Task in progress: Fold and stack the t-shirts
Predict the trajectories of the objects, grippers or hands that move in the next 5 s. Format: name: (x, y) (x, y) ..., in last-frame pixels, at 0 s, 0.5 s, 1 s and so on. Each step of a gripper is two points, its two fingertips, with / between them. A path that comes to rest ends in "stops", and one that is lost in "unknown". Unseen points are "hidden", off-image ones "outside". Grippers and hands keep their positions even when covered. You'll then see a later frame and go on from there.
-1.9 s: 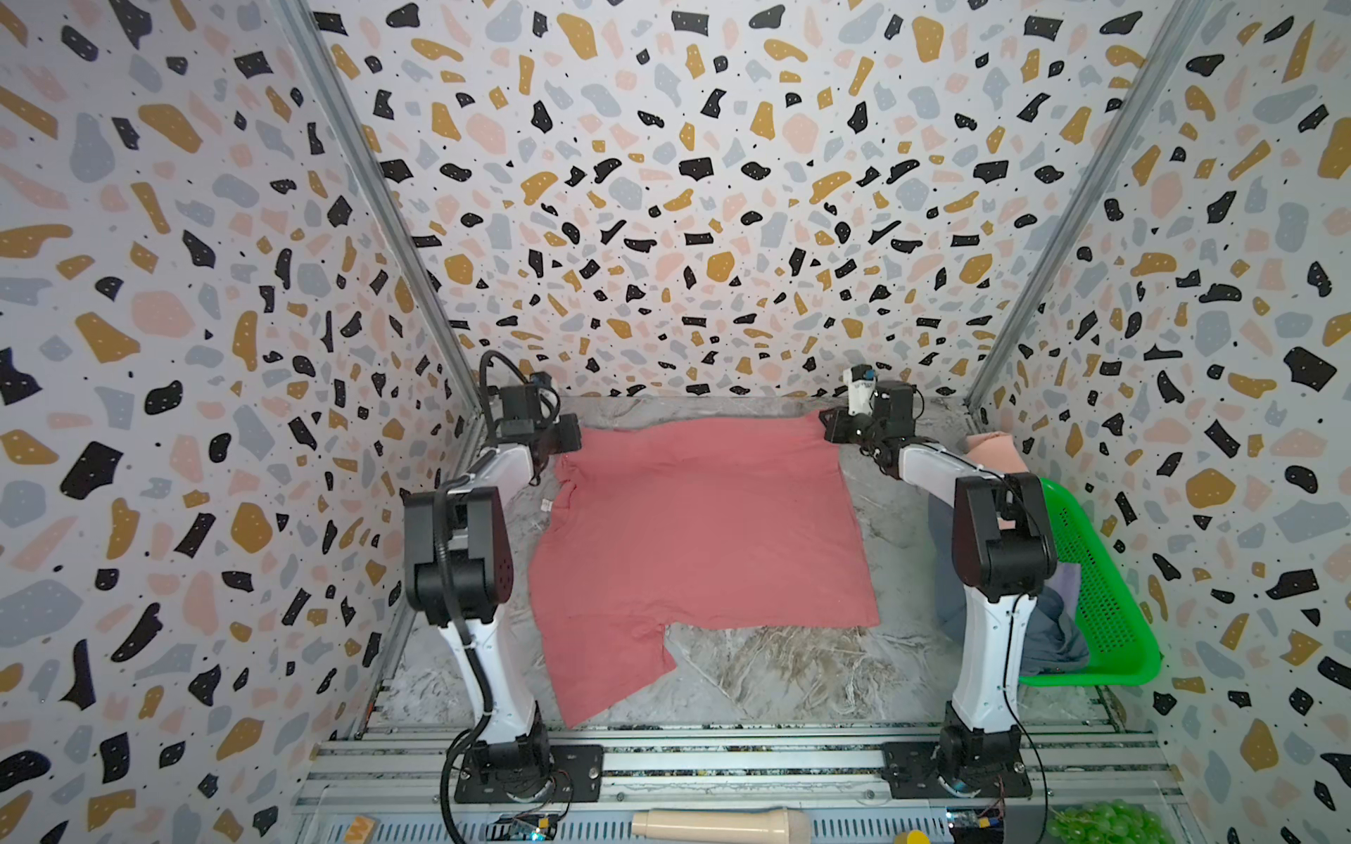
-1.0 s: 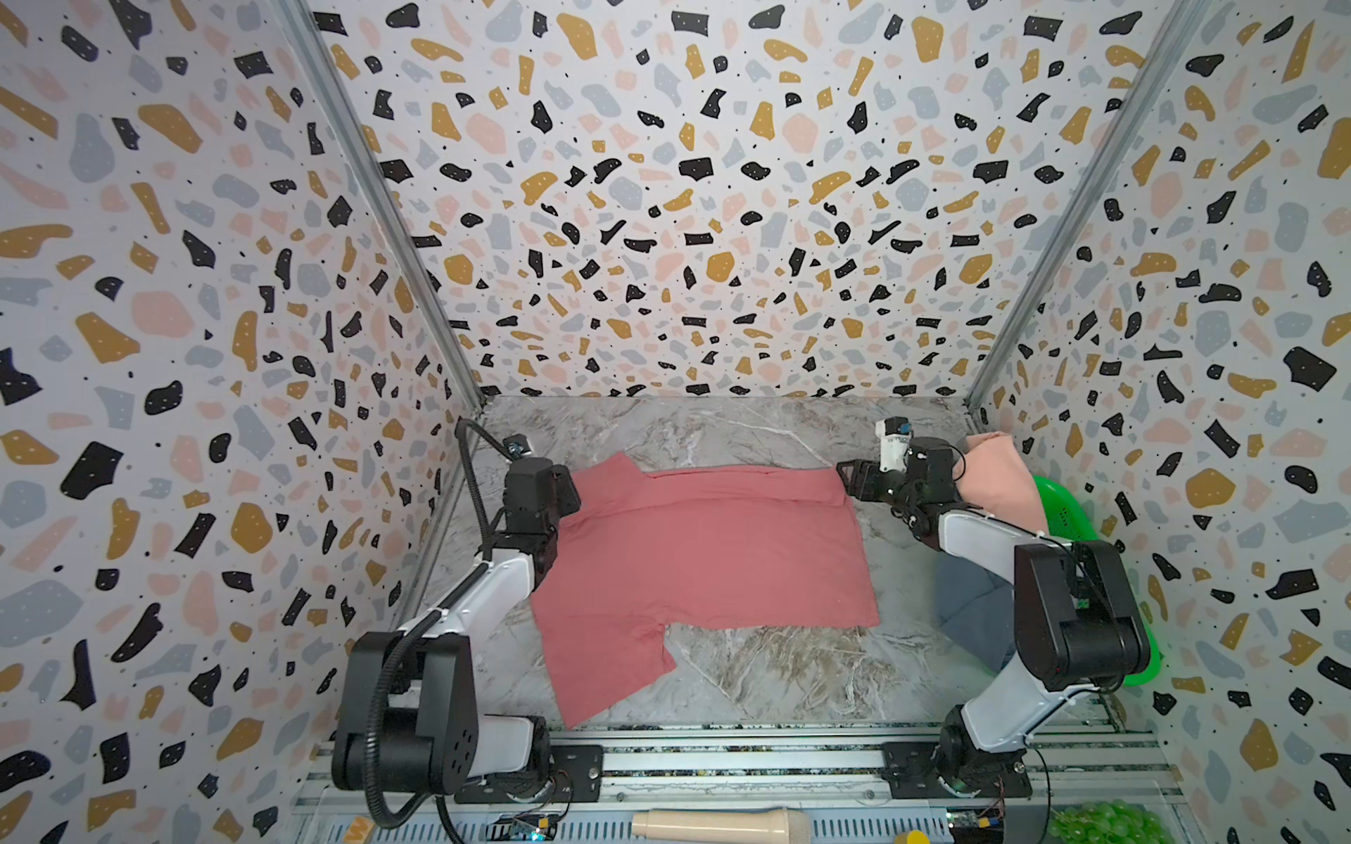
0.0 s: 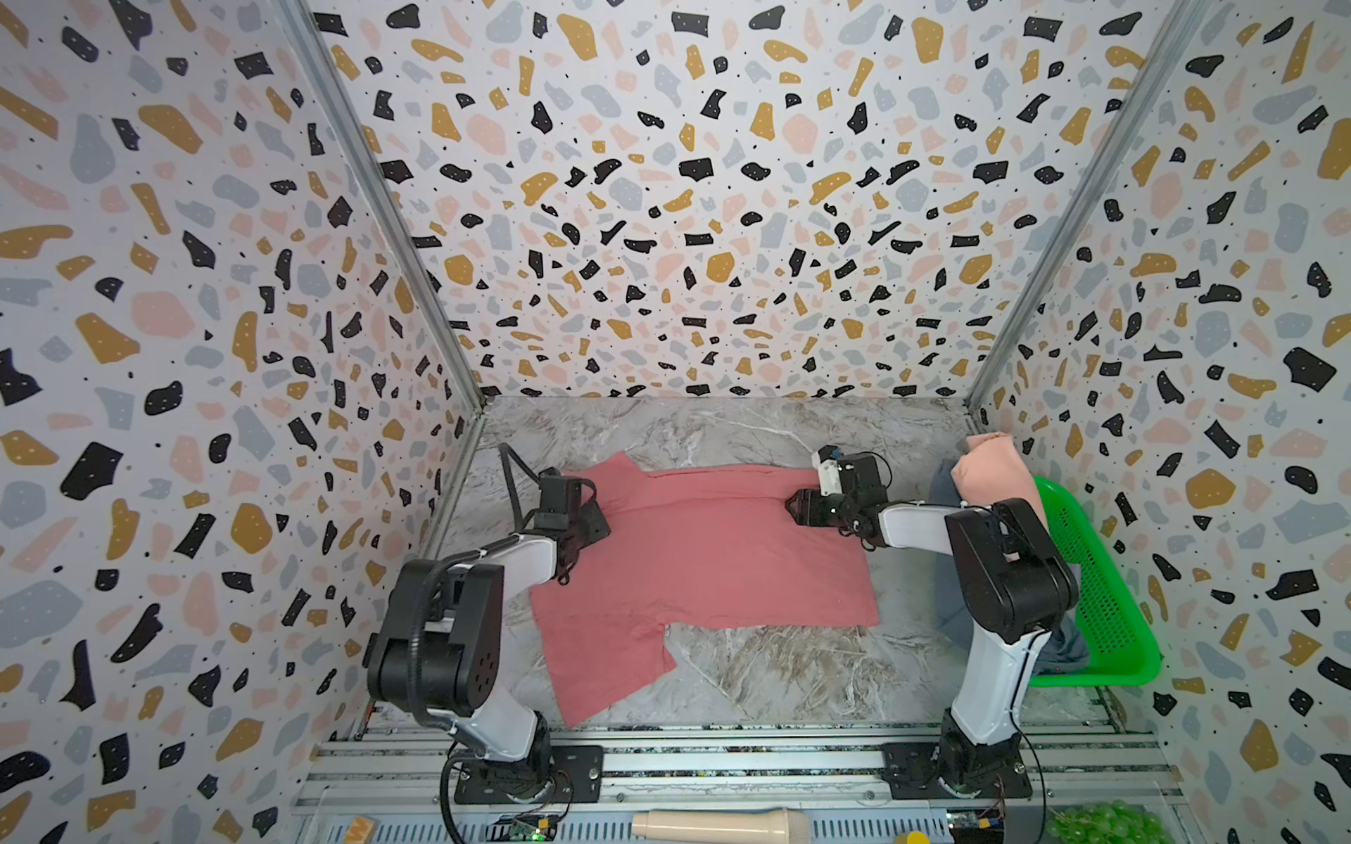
robot's left gripper: (573, 528)/(600, 516) (530, 470)/(556, 455) (552, 485)/(567, 468) (563, 469)/(563, 469) (552, 421)/(552, 421) (550, 451)/(551, 451) (504, 484)/(533, 467) (532, 522)/(558, 508) (549, 534)/(556, 530) (547, 521)/(556, 517) (551, 506)/(574, 494)
robot's right gripper: (787, 503)/(809, 504) (815, 439)/(842, 441) (819, 449)/(846, 452) (817, 465)/(835, 466) (821, 449)/(821, 449) (828, 462)/(840, 460) (832, 459)/(854, 457) (787, 491)/(807, 489) stops

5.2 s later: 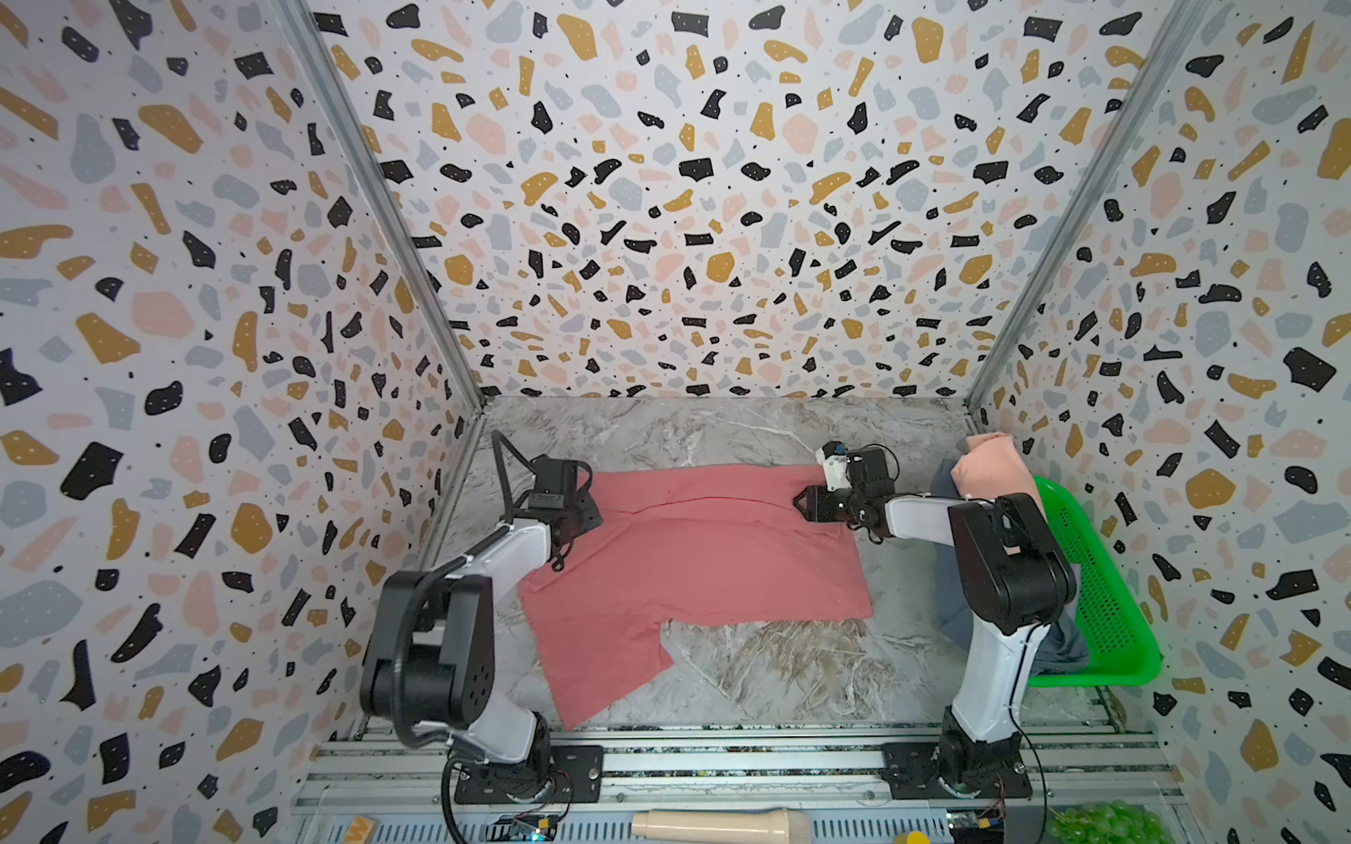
coral red t-shirt: (680, 565) (680, 565) (680, 561) (680, 561) (680, 561) (680, 561) (680, 561) (681, 558) (682, 539) (682, 510) (682, 504)
robot's left gripper: (569, 520)/(589, 509) (583, 519)/(597, 510) (586, 511)/(595, 504) (585, 497)/(597, 489) (597, 501)/(597, 501) (605, 496)/(606, 496) (635, 471)/(663, 465) (590, 510)/(616, 500) (593, 477)/(617, 467) (574, 461)/(604, 448) (560, 591)/(594, 572)
robot's right gripper: (794, 501)/(813, 501) (795, 502)/(814, 502) (796, 504)/(816, 505) (797, 504)/(816, 505) (797, 503)/(816, 505) (797, 503)/(816, 505) (808, 500)/(827, 503) (797, 503)/(816, 505) (789, 458)/(808, 461) (808, 457)/(837, 460) (822, 537)/(859, 544)

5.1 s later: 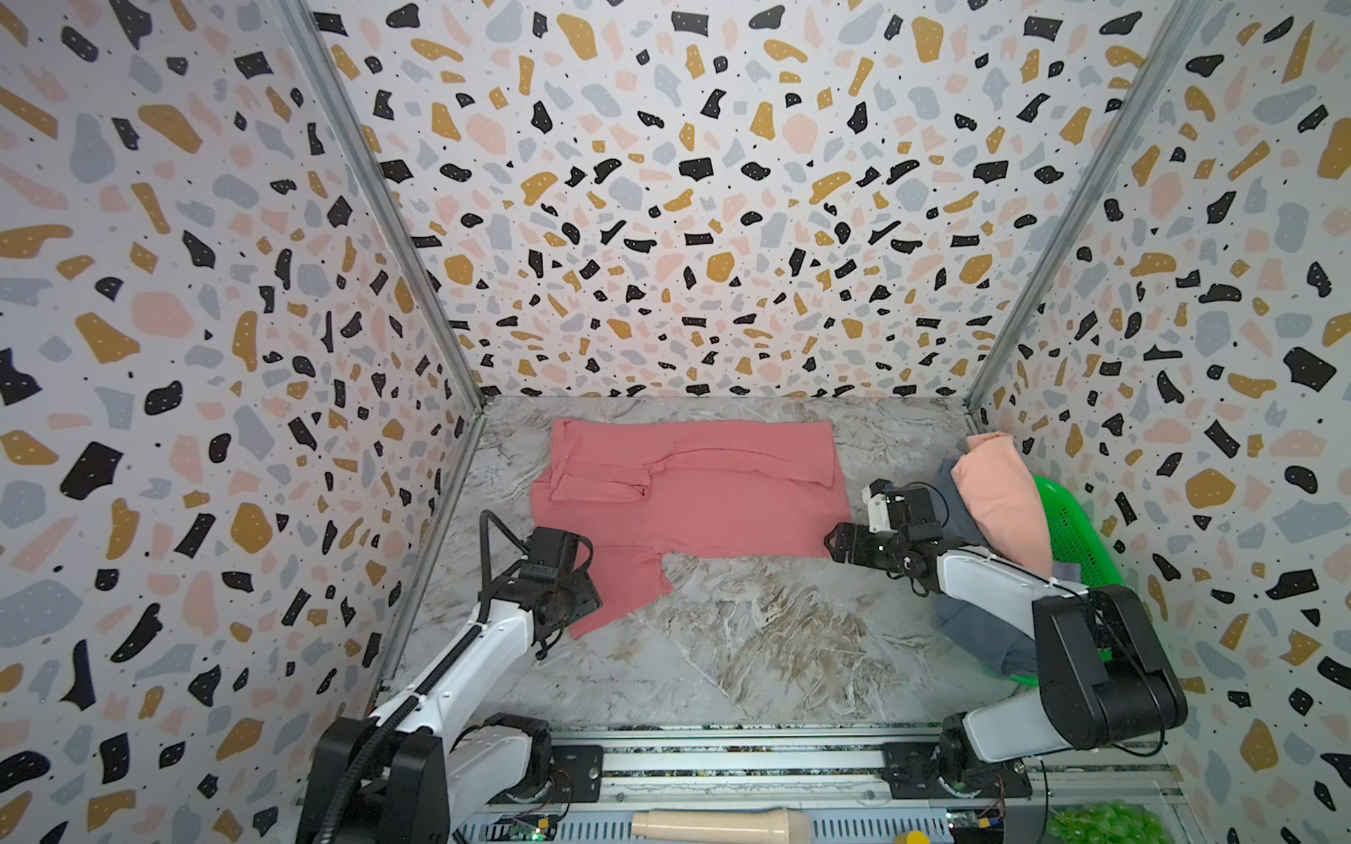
coral red t-shirt: (682, 504) (682, 504) (685, 494) (690, 481) (692, 474) (692, 473) (694, 471) (710, 486) (716, 517) (719, 528) (720, 530)
robot's left gripper: (557, 616)/(590, 596) (579, 628)/(593, 617) (580, 591)/(580, 591) (585, 516)/(585, 516) (587, 426)/(587, 426) (560, 420)/(582, 405) (611, 476)/(634, 460) (625, 449)/(647, 435) (708, 434)/(733, 427) (675, 447)/(703, 439) (705, 456)/(732, 450)
robot's right gripper: (824, 540)/(861, 548) (820, 544)/(854, 552) (830, 547)/(831, 548) (838, 512)/(839, 512) (822, 468)/(824, 469) (823, 455)/(847, 463) (777, 452)/(799, 456) (767, 512)/(789, 514) (721, 584)/(750, 575) (730, 580)/(755, 571) (723, 603)/(748, 592)

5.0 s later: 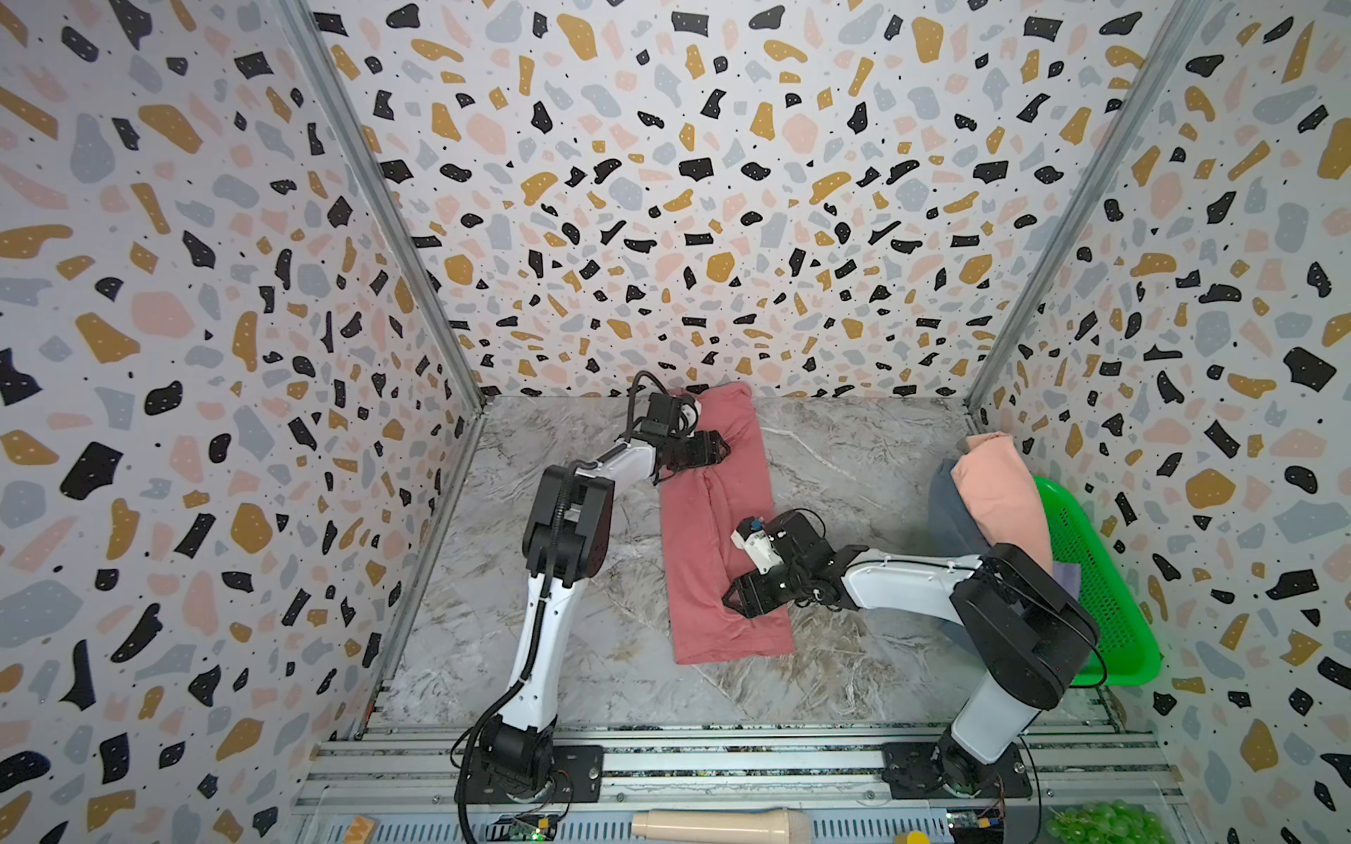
coral red t-shirt: (720, 530) (721, 534) (722, 536) (723, 538) (723, 544) (721, 526) (720, 499) (720, 492) (720, 492) (720, 492) (721, 505)
robot's left gripper: (705, 456)/(732, 450) (671, 496)/(703, 491) (661, 639)/(690, 633) (685, 666)/(698, 661) (688, 677)/(688, 677) (697, 590)/(697, 590) (676, 518)/(676, 518) (646, 482)/(672, 471) (646, 570)/(674, 561) (662, 582)/(676, 574) (674, 578)/(674, 578)
robot's right gripper: (723, 603)/(748, 592) (763, 581)/(789, 574) (775, 659)/(800, 655) (778, 663)/(788, 663) (779, 685)/(779, 685) (755, 599)/(755, 599) (749, 515)/(749, 515) (755, 489)/(775, 491) (770, 577)/(794, 580) (761, 570)/(777, 575) (767, 583)/(768, 583)

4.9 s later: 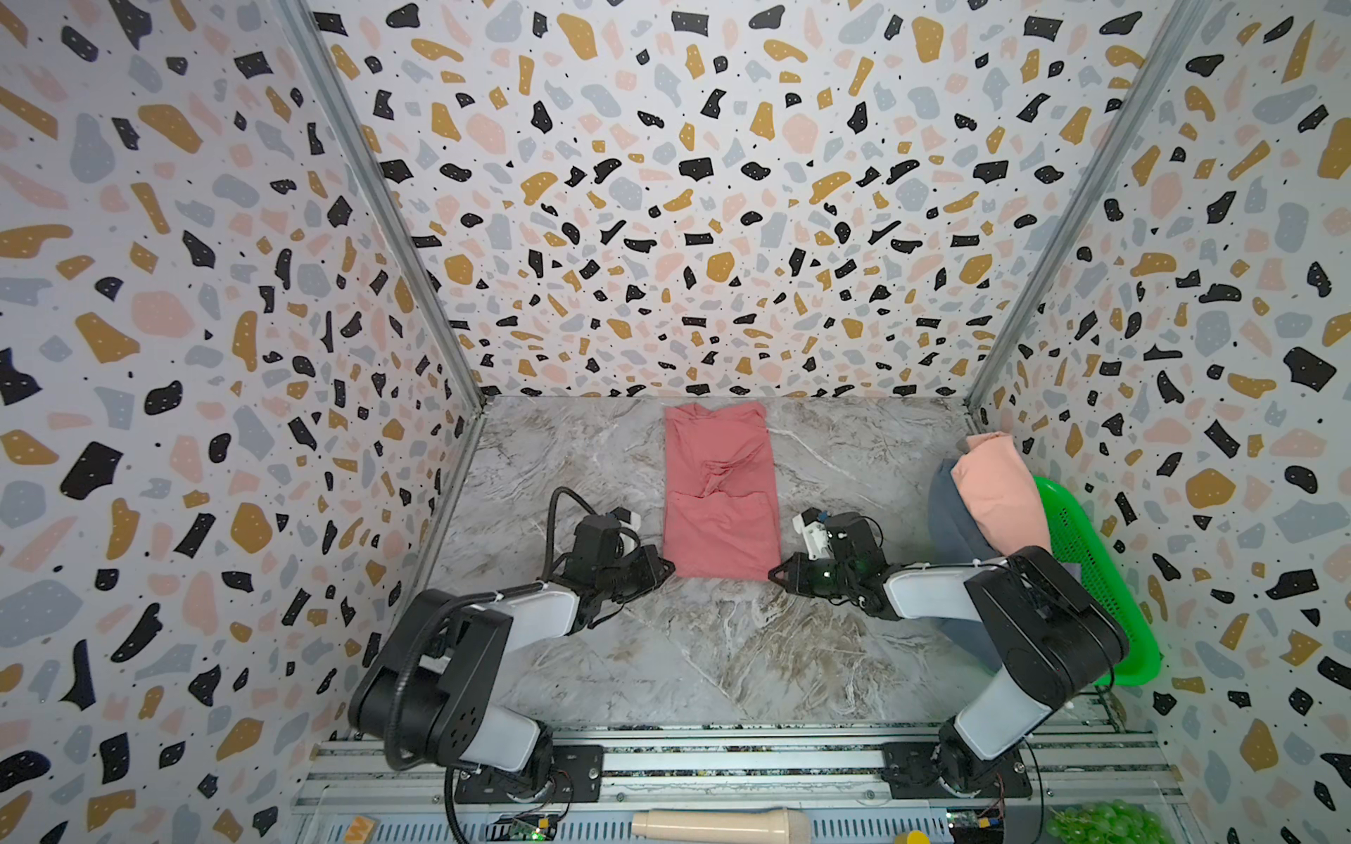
coral red t-shirt: (720, 492) (725, 523) (728, 500) (726, 486) (724, 483) (722, 481) (723, 482) (719, 483) (680, 486) (602, 494) (568, 485)
robot's left gripper: (674, 568)/(674, 568) (670, 591)/(670, 591) (692, 489)/(692, 489) (664, 436)/(680, 424) (649, 432)/(672, 417) (661, 524)/(691, 512) (658, 512)/(693, 505) (707, 481)/(744, 485) (621, 509)/(658, 503) (586, 510)/(622, 500) (551, 506)/(580, 480)
robot's right gripper: (769, 577)/(769, 577) (780, 593)/(781, 593) (765, 488)/(766, 488) (749, 426)/(765, 430) (765, 446)/(787, 452) (760, 506)/(792, 512) (770, 510)/(803, 518) (805, 478)/(840, 484) (816, 496)/(852, 504) stops

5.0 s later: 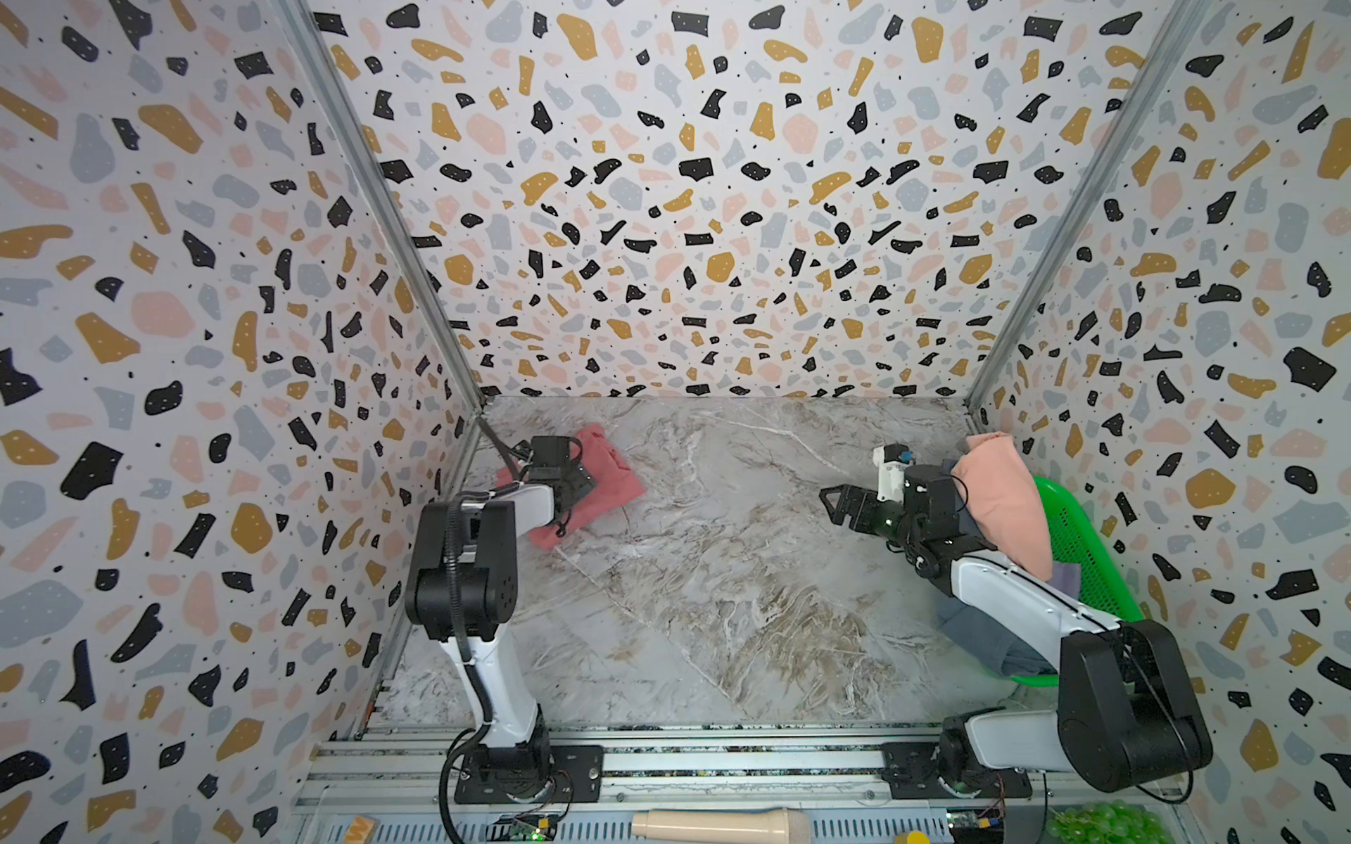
coral red t-shirt: (568, 485) (515, 514) (504, 528) (501, 523) (504, 521) (504, 521) (483, 523) (481, 523) (486, 523) (498, 517) (513, 527)
robot's left gripper: (551, 506)/(580, 480) (504, 544)/(506, 505) (483, 562)/(470, 523) (484, 541)/(464, 506) (437, 466)/(455, 422) (475, 487)/(515, 471) (446, 518)/(474, 487) (450, 522)/(477, 489) (464, 529)/(496, 498) (488, 528)/(517, 497) (501, 535)/(530, 503)
robot's right gripper: (822, 492)/(857, 501) (827, 491)/(861, 501) (835, 500)/(870, 511) (843, 506)/(878, 519) (843, 507)/(877, 521) (843, 508)/(877, 522) (844, 509)/(879, 524) stops

